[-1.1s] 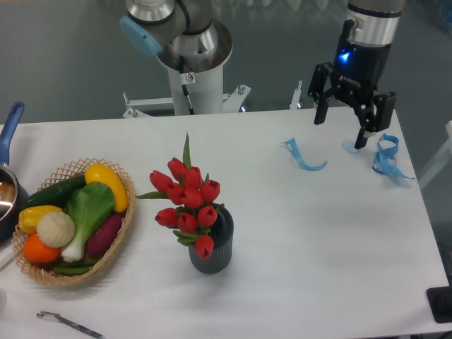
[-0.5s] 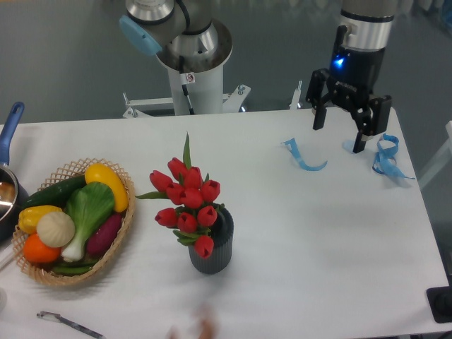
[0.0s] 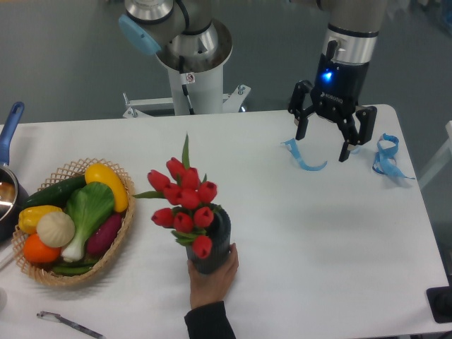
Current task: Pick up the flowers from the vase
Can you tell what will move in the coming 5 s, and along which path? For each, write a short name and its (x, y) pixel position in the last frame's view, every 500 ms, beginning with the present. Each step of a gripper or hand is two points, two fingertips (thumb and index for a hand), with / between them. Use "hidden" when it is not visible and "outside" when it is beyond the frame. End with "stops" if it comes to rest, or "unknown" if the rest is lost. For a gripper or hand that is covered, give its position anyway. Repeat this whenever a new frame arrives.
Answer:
red tulip bouquet: (188, 204) (163, 221) (163, 221) (163, 221) (163, 221) (163, 221) (163, 222) (164, 224) (164, 227) (162, 222) (163, 208)
dark gray ribbed vase: (208, 239) (189, 252) stops
human hand: (190, 261)/(233, 244) (170, 280)/(217, 258) outside outside outside outside outside outside outside outside outside
gripper: (340, 159)/(300, 139) (326, 167)/(284, 148) (288, 206)/(249, 183) (241, 226)/(207, 197) (219, 236)/(188, 204) (209, 244)/(179, 211) (205, 246)/(177, 213) (196, 251)/(170, 218) (184, 249)/(167, 227) (181, 245)/(168, 229) (179, 233)/(165, 217)

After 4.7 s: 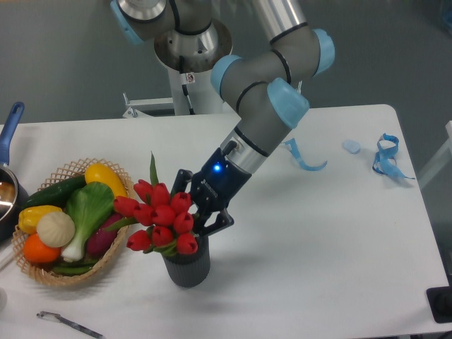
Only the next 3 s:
red tulip bouquet: (162, 219) (165, 198) (174, 185) (190, 170) (231, 159) (286, 173) (302, 184)
gripper: (183, 242)/(170, 226) (179, 224)/(163, 207) (190, 212)/(171, 194) (192, 202)/(172, 183) (230, 191)/(207, 173) (294, 212)/(268, 196) (305, 217)/(279, 202)

